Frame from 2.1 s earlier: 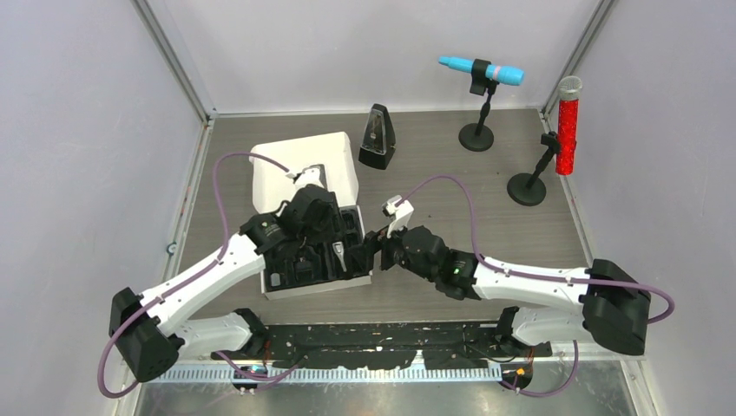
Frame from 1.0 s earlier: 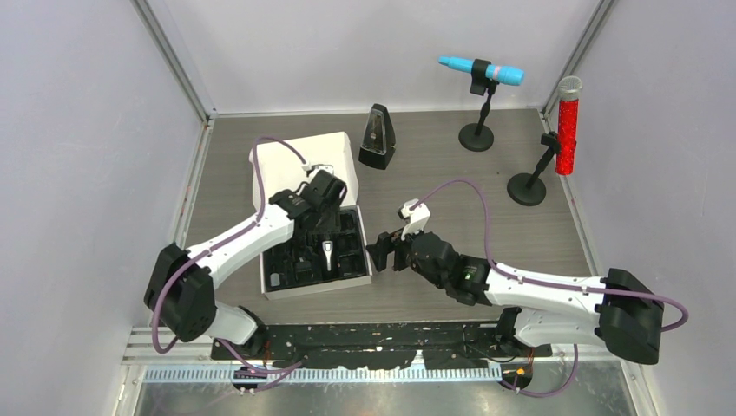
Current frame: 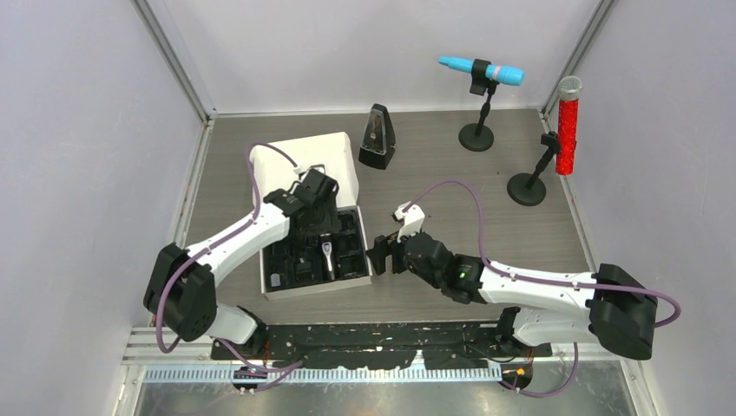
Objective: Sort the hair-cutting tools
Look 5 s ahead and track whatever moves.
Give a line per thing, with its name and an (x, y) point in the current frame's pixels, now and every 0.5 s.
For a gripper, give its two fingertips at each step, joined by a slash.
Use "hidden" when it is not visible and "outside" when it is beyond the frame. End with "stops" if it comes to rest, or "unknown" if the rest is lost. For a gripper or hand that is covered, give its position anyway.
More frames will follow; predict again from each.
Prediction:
white cardboard box with hinged lid and black tray: (311, 216) (311, 216) (311, 216) (313, 217) (325, 219) (330, 218) (330, 218) (330, 218) (332, 209) (331, 218) (331, 216)
black and silver hair clipper: (327, 248) (327, 248) (327, 248) (330, 248) (347, 248) stops
robot's left gripper: (315, 231)/(333, 228) (283, 214)/(311, 207) (229, 195)/(255, 178) (236, 199)/(261, 184) (247, 199)/(272, 186) (253, 200)/(274, 188) (263, 186)/(278, 179) (270, 187)/(272, 186) (268, 186)/(271, 186) (271, 212)/(274, 211) (255, 185)/(280, 174)
robot's right gripper: (368, 254)/(393, 242) (367, 250)/(393, 239) (357, 223)/(380, 217) (360, 242)/(380, 237) (380, 239)/(399, 236) (369, 186)/(392, 179) (358, 162)/(373, 158) (360, 157)/(362, 157) (371, 156)/(373, 156) (372, 187)/(374, 186) (372, 186)/(388, 180)

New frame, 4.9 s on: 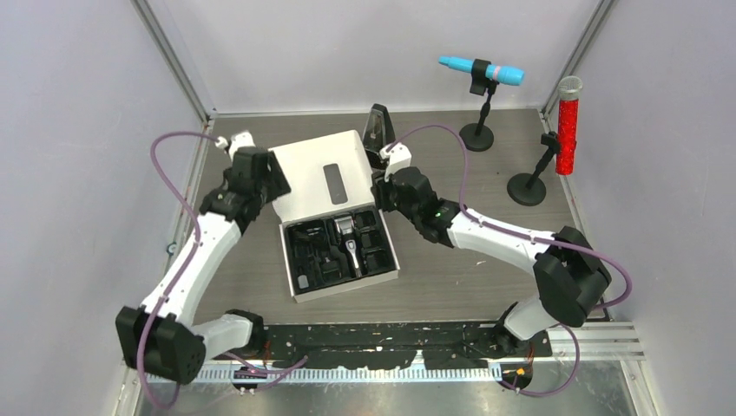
white cardboard box with hinged lid and black tray: (331, 216) (331, 216) (331, 216) (331, 216) (332, 209) (335, 210) (337, 217) (337, 224) (338, 232) stops
robot's left gripper: (257, 193)/(281, 183) (254, 185)/(278, 168) (263, 188)/(283, 167) (277, 187)/(294, 166) (277, 181)/(294, 159) (281, 185)/(300, 168) (281, 191)/(306, 180) (280, 210)/(307, 198) (282, 224)/(308, 214) (286, 237)/(311, 227) (285, 242)/(308, 233)
robot's right gripper: (373, 190)/(385, 185) (363, 159)/(388, 153) (352, 169)/(376, 169) (345, 171)/(366, 175) (347, 169)/(367, 171) (351, 175)/(372, 171) (353, 181)/(375, 174) (357, 192)/(381, 187) (359, 207)/(386, 202) (363, 220)/(390, 215) (369, 232)/(396, 226)

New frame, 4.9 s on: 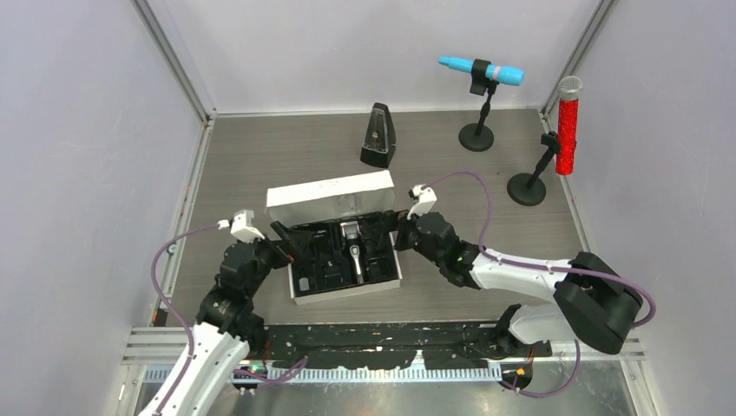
white cardboard box with hinged lid and black tray: (338, 237) (338, 238) (338, 239) (338, 239) (339, 241) (340, 246) (341, 255) (343, 257) (344, 257) (344, 257) (353, 232)
robot's left gripper: (285, 241)/(309, 232) (276, 257)/(300, 249) (247, 265)/(269, 248) (242, 248)/(262, 227) (257, 244)/(278, 225) (256, 250)/(277, 231) (250, 264)/(272, 243) (234, 253)/(260, 233) (270, 261)/(295, 242) (281, 257)/(305, 237) (296, 233)/(318, 211)
robot's right gripper: (368, 230)/(395, 225) (382, 242)/(407, 235) (422, 228)/(451, 230) (412, 201)/(442, 204) (389, 206)/(417, 206) (388, 220)/(417, 220) (395, 227)/(424, 226) (414, 224)/(446, 222) (389, 235)/(414, 235) (376, 234)/(401, 238) (370, 199)/(393, 206)

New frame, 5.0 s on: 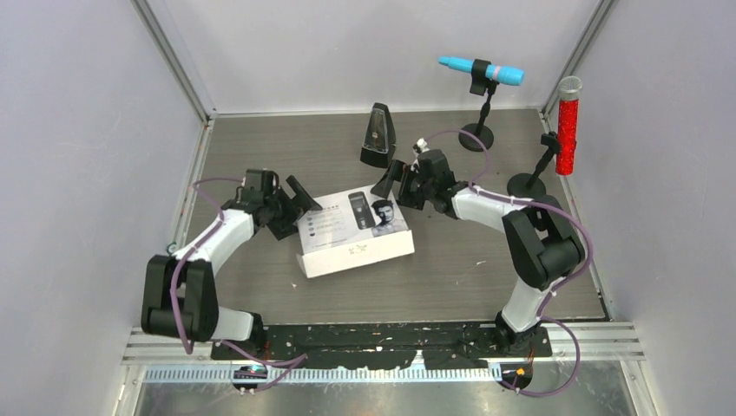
white cardboard box with hinged lid and black tray: (354, 230) (354, 210) stops
robot's left gripper: (299, 228)/(321, 207) (301, 197)/(325, 179) (293, 225)/(322, 216) (293, 232)/(321, 225) (299, 245)/(326, 235) (304, 247)/(329, 236) (305, 257)/(329, 242) (289, 249)/(317, 238) (288, 232)/(317, 229) (297, 225)/(325, 225) (303, 231)/(328, 229)
robot's right gripper: (372, 194)/(395, 202) (380, 185)/(403, 191) (398, 221)/(422, 221) (393, 223)/(414, 219) (390, 237)/(411, 239) (386, 240)/(406, 246) (389, 242)/(409, 251) (396, 237)/(419, 238) (400, 233)/(419, 211) (401, 240)/(414, 217) (399, 240)/(410, 220)

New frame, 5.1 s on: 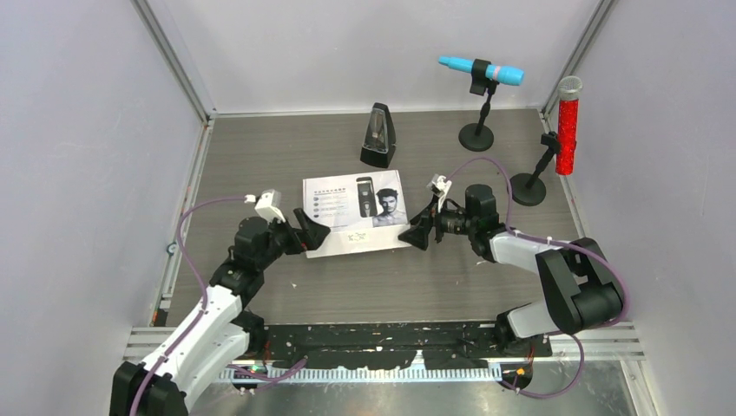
robot's left gripper: (303, 231)/(328, 228) (304, 234)/(328, 225) (294, 231)/(321, 226) (299, 227)/(327, 225) (305, 237)/(330, 231) (306, 249)/(331, 238) (307, 251)/(332, 238) (311, 251)/(334, 237) (297, 259)/(322, 249) (300, 258)/(324, 251) (312, 263)/(332, 256)
robot's right gripper: (399, 238)/(409, 221) (401, 230)/(410, 224) (400, 229)/(413, 218) (397, 234)/(408, 220) (397, 235)/(408, 228) (400, 237)/(410, 239) (401, 236)/(411, 240) (404, 232)/(416, 236) (409, 229)/(425, 229) stops

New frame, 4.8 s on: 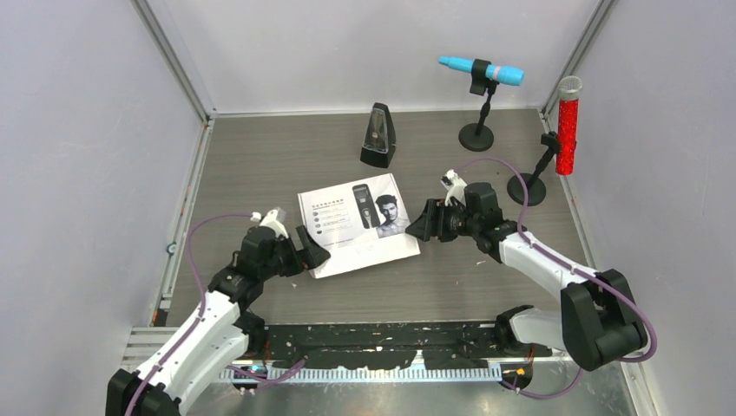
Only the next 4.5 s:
robot's left gripper: (305, 260)/(329, 253) (312, 261)/(333, 254) (318, 264)/(337, 255) (321, 265)/(340, 254) (313, 266)/(334, 254) (308, 269)/(334, 262) (311, 269)/(336, 266) (318, 266)/(346, 268) (315, 264)/(344, 266) (309, 261)/(334, 258)

